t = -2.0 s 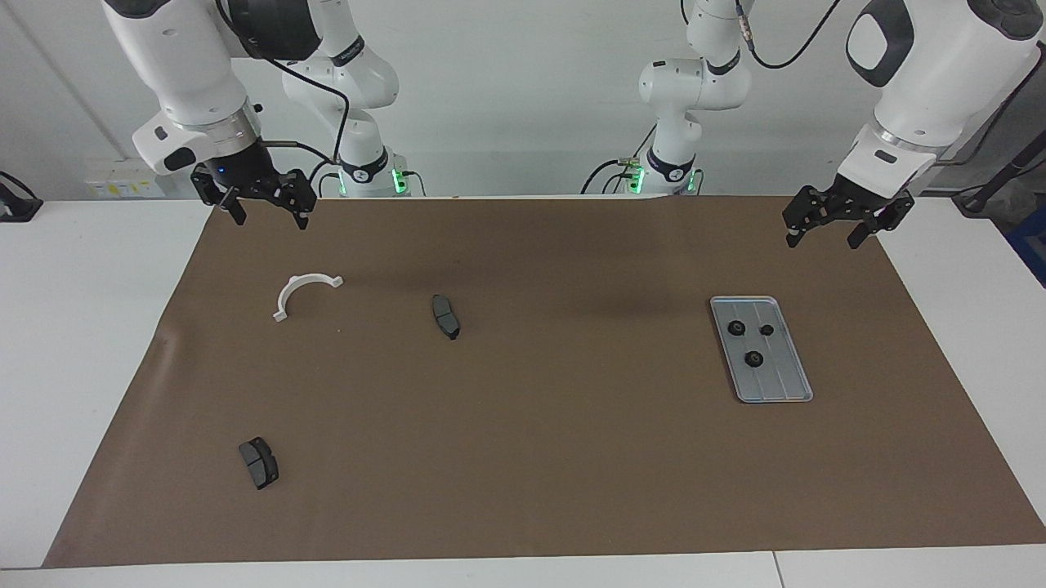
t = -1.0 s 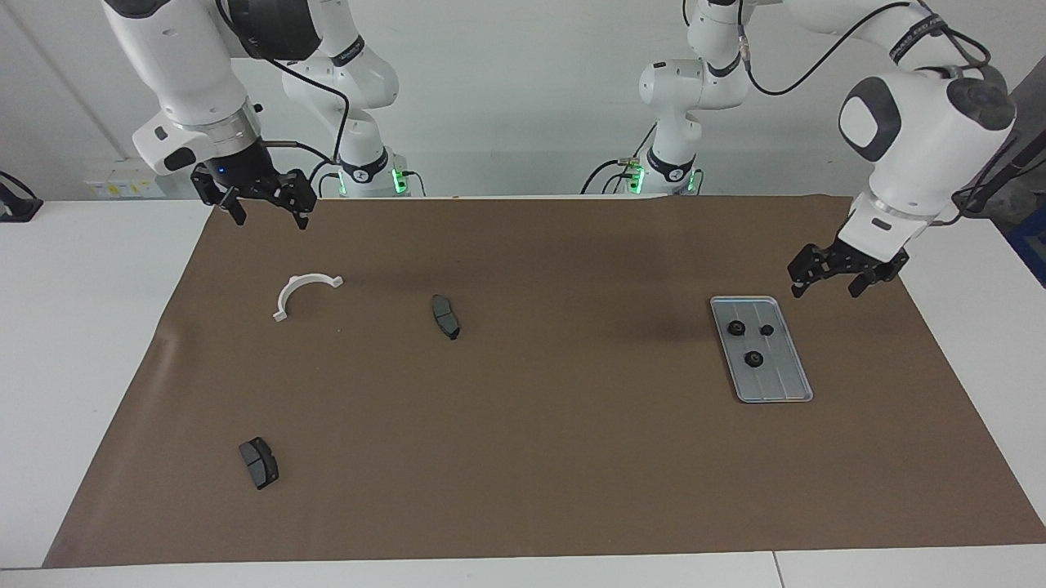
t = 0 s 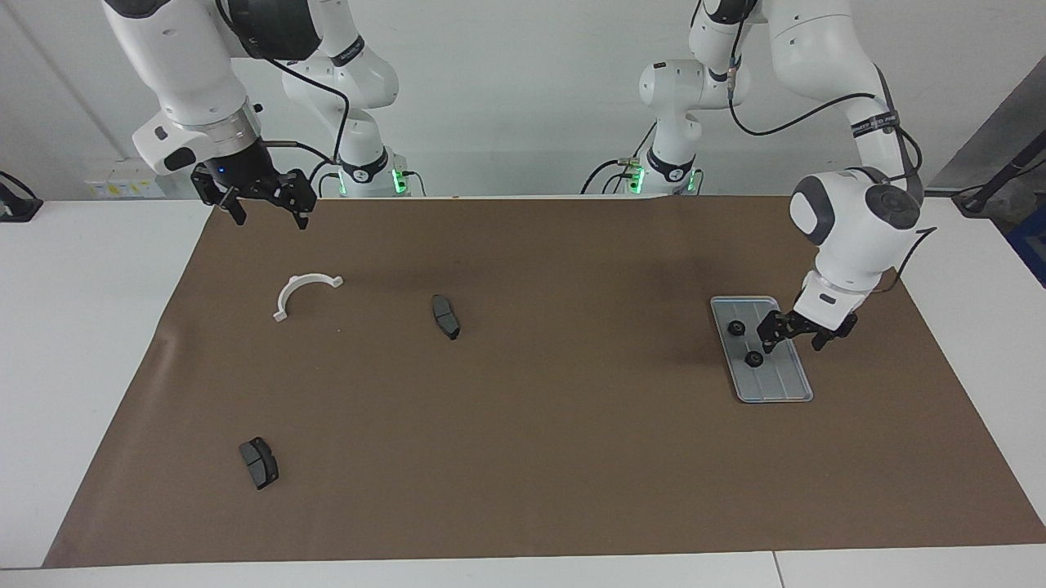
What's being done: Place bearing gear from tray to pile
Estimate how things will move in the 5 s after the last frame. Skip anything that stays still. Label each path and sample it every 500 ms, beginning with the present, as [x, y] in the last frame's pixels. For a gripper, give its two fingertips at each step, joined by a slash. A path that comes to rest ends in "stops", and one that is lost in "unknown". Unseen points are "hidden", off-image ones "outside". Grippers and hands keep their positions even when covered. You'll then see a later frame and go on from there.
black bearing gear: [753, 358] [753, 358] [753, 358] [753, 358] [695, 359] [605, 344] [557, 332] [551, 338] stops
robot's left gripper: [752, 367]/[795, 363] [746, 366]/[784, 363] [752, 361]/[774, 359] [755, 358]/[771, 356] [709, 363]/[725, 360] [567, 337]/[583, 334] [540, 338]/[562, 334] [583, 352]/[626, 342] [719, 334]/[763, 326] [726, 333]/[763, 323] [728, 322]/[759, 313]
robot's right gripper: [244, 220]/[302, 224] [244, 220]/[302, 224] [244, 220]/[302, 224] [244, 220]/[302, 224] [245, 220]/[302, 224] [244, 220]/[302, 224] [244, 222]/[302, 226] [260, 235]/[317, 238] [359, 274]/[412, 277] [453, 313]/[500, 316] [507, 331]/[552, 335]

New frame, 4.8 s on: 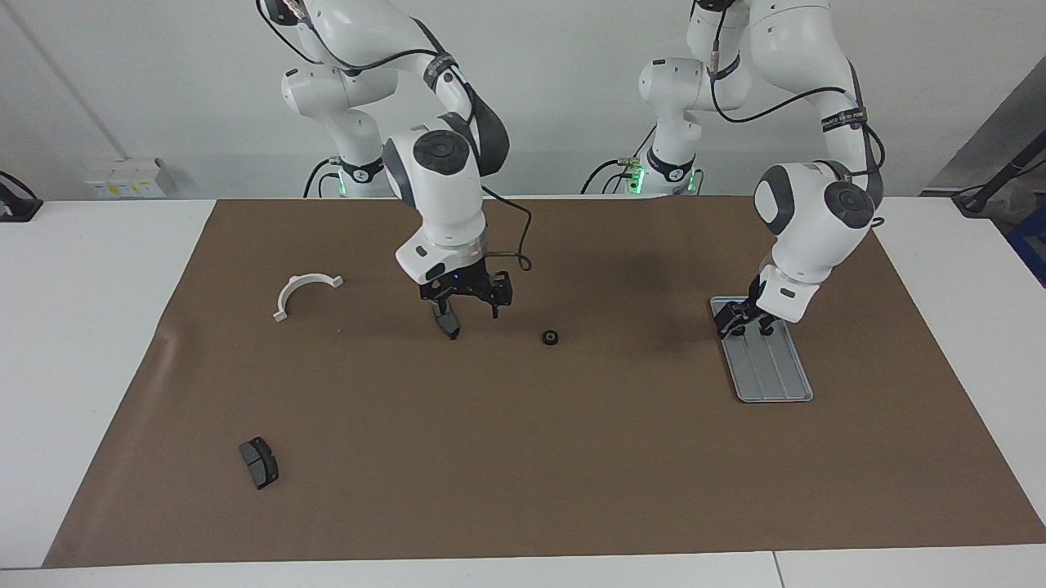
black bearing gear: [551, 338] [551, 338] [551, 338] [551, 338] [549, 338] [536, 348] [415, 366] [379, 362] [322, 335] stops
black bearing gear: [735, 328] [735, 328] [735, 328] [735, 328] [735, 328] [735, 330] [672, 335] [602, 330] [534, 338] stops
robot's left gripper: [730, 323]/[763, 313] [725, 325]/[754, 316] [726, 326]/[749, 318] [727, 329]/[746, 322] [730, 329]/[743, 325] [734, 332]/[748, 328] [667, 336]/[681, 330] [549, 332]/[564, 327] [529, 336]/[546, 331] [553, 353]/[593, 339] [729, 351]/[770, 339]
robot's right gripper: [486, 319]/[533, 322] [524, 341]/[568, 344] [528, 338]/[571, 340] [532, 340]/[566, 341] [540, 343]/[556, 343] [507, 361]/[524, 362] [409, 370]/[427, 371] [345, 361]/[363, 360] [316, 345]/[333, 341] [311, 341]/[334, 336] [368, 339]/[414, 334]

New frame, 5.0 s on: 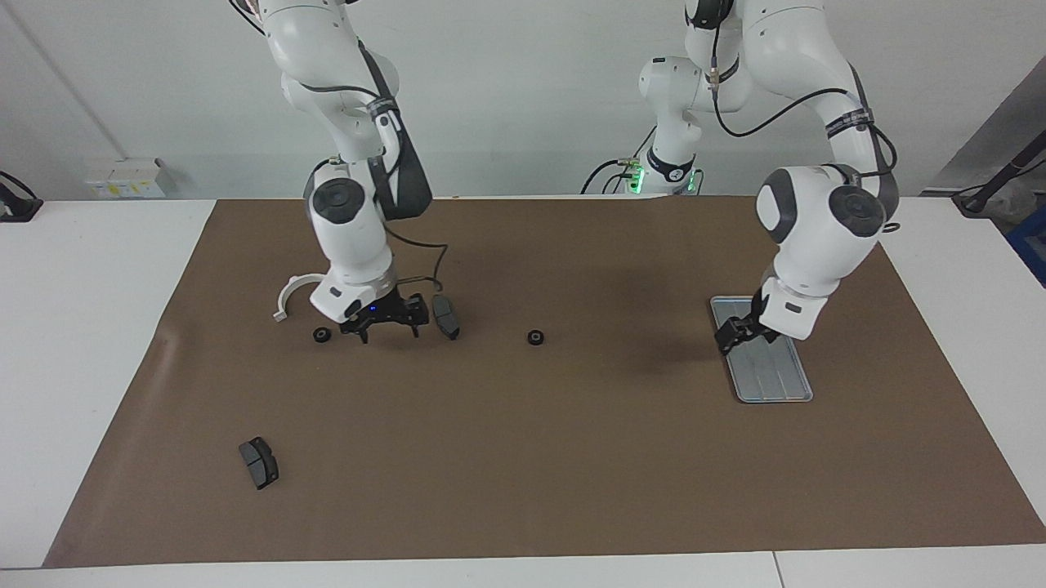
black bearing gear: [534, 338] [534, 338] [534, 338] [534, 338] [534, 338] [533, 339] [483, 342] [419, 329] [386, 322] stops
small black bearing gear: hidden [767, 330] [767, 330] [767, 330] [767, 330] [768, 331] [753, 339] [643, 326] [563, 326] [551, 333] [551, 333]
robot's left gripper: [729, 351]/[770, 339] [765, 335]/[804, 328] [755, 328]/[784, 323] [758, 327]/[781, 323] [759, 327]/[776, 324] [765, 328]/[773, 326] [733, 340]/[742, 338] [591, 321]/[600, 319] [547, 328]/[562, 326] [568, 331]/[612, 324] [715, 300]/[766, 296]
robot's right gripper: [368, 339]/[414, 334] [466, 334]/[512, 332] [510, 339]/[553, 338] [516, 341]/[551, 340] [525, 342]/[544, 342] [526, 343]/[542, 343] [448, 345]/[464, 345] [390, 326]/[406, 326] [370, 326]/[391, 325] [366, 324]/[411, 322] [433, 321]/[478, 319]

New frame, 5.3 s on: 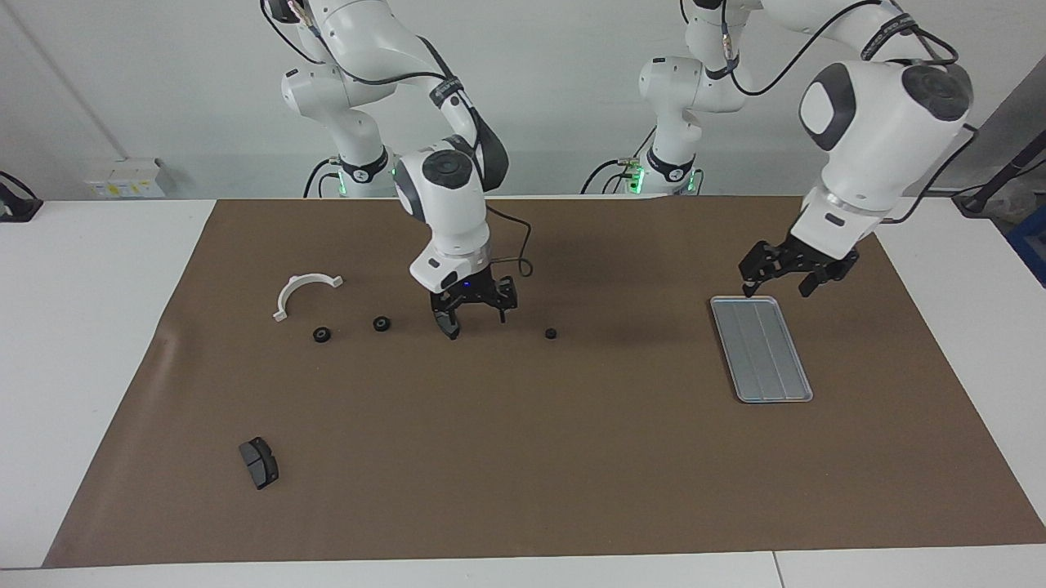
small black bearing gear: [551, 333] [551, 333] [551, 333] [551, 333] [523, 353] [412, 374] [361, 385] stops
robot's left gripper: [787, 280]/[840, 281] [801, 248]/[855, 248] [760, 240]/[811, 237] [786, 226]/[837, 224] [796, 236]/[849, 233] [806, 240]/[861, 237] [813, 268]/[870, 264] [816, 258]/[872, 253] [805, 265]/[860, 263] stops
robot's right gripper: [483, 322]/[528, 321] [523, 335]/[566, 335] [532, 336]/[564, 335] [545, 336]/[557, 335] [519, 354]/[530, 354] [407, 375]/[419, 375] [351, 392]/[364, 392] [334, 393]/[380, 393] [306, 345]/[359, 348] [282, 270]/[340, 275] [255, 226]/[314, 231]

